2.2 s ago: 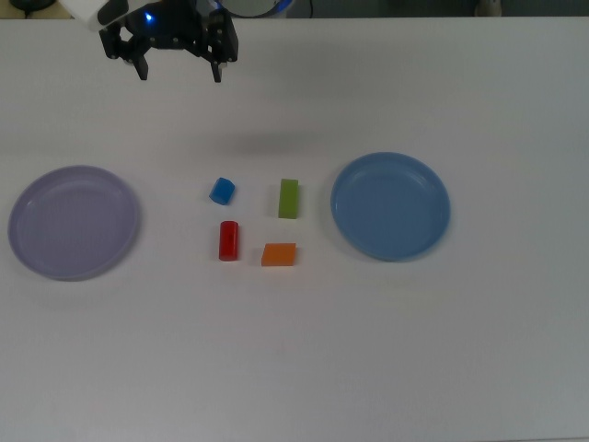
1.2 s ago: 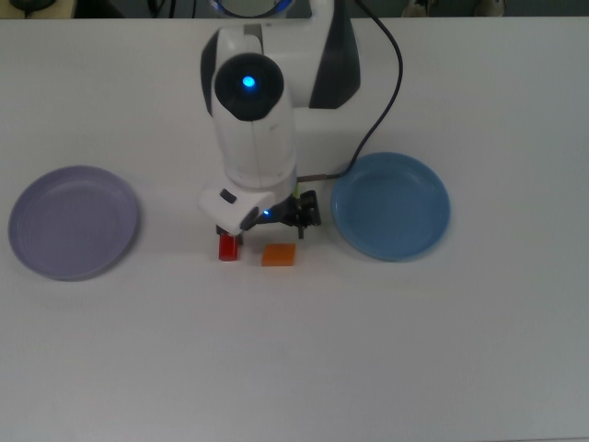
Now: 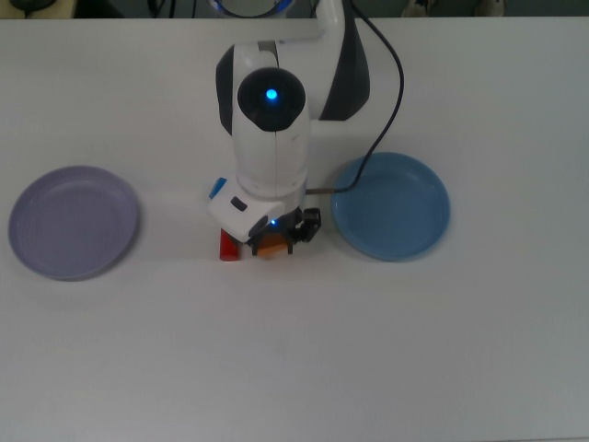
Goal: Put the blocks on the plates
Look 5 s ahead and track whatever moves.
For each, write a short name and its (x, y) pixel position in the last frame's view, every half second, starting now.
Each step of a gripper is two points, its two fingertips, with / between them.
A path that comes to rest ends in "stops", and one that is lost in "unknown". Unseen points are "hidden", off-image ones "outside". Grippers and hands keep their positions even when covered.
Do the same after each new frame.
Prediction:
orange block: (271, 245) (341, 212) (368, 216) (376, 227) stops
green block: hidden (289, 199) (289, 199) (289, 199) (289, 199) (289, 199) (289, 199) (288, 199) (299, 198) (369, 181) (366, 192)
gripper: (257, 251)/(287, 250) (325, 217)/(356, 214) (358, 220)/(388, 217) (359, 218)/(410, 211) (278, 196)/(336, 198) (250, 183)/(302, 188) (253, 195)/(302, 199) (265, 202)/(295, 205) (273, 202)/(291, 204) (355, 183)/(373, 182) (345, 188)/(381, 186)

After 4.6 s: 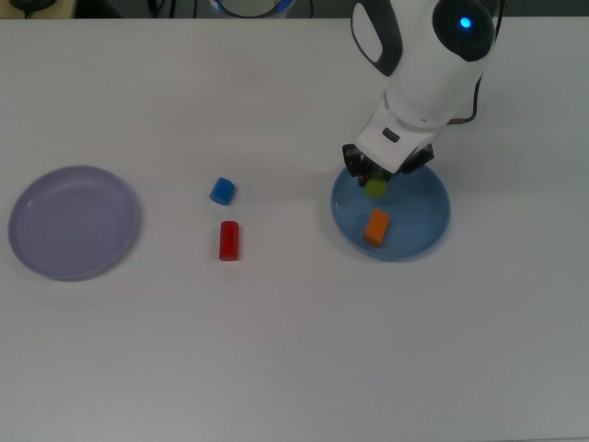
green block: (380, 180) (363, 195) (359, 199) stops
red cylinder block: (229, 241) (229, 241) (229, 241) (229, 241) (222, 241) (170, 241) (115, 232) (100, 230) (110, 231) stops
gripper: (363, 182)/(381, 181) (341, 189)/(381, 187) (229, 193)/(284, 203) (194, 236)/(242, 247) (210, 245)/(231, 249) (164, 245)/(184, 250) (75, 227)/(94, 232) (84, 232)/(111, 238) (82, 216)/(136, 229) (180, 196)/(233, 202) (209, 197)/(243, 201)

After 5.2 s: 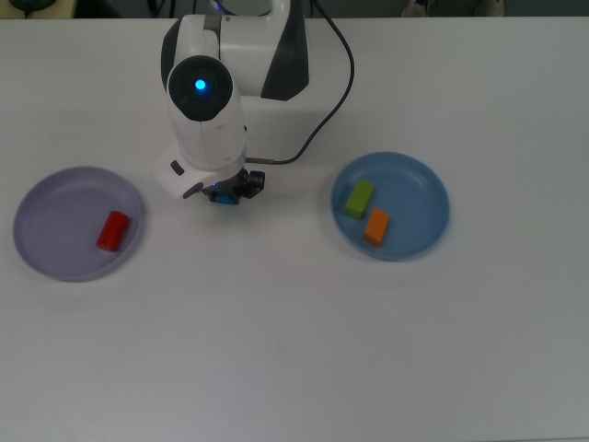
blue block: (225, 192) (163, 204) (91, 203) (81, 219) (88, 227) stops
gripper: (215, 198)/(235, 200) (154, 209)/(176, 212) (82, 205)/(105, 209) (62, 217)/(90, 223) (63, 218)/(118, 228) (143, 191)/(202, 203) (182, 113)/(247, 124) (155, 49)/(224, 57) (137, 43)/(207, 55) (107, 31)/(177, 52) (104, 32)/(172, 51)

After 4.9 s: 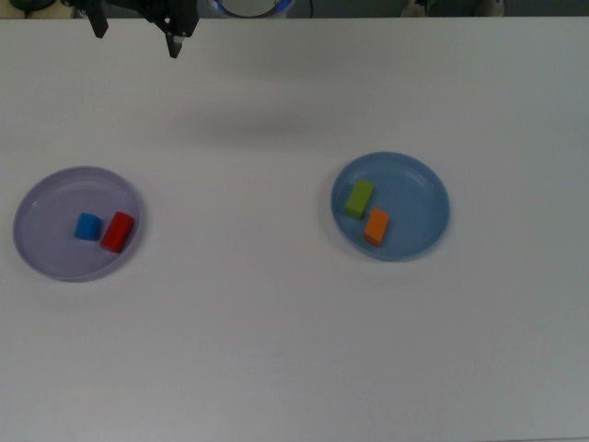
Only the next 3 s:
gripper: (105, 32)/(173, 52) (103, 32)/(171, 51) (104, 32)/(172, 51) (141, 43)/(211, 50) (168, 47)/(238, 49) stops

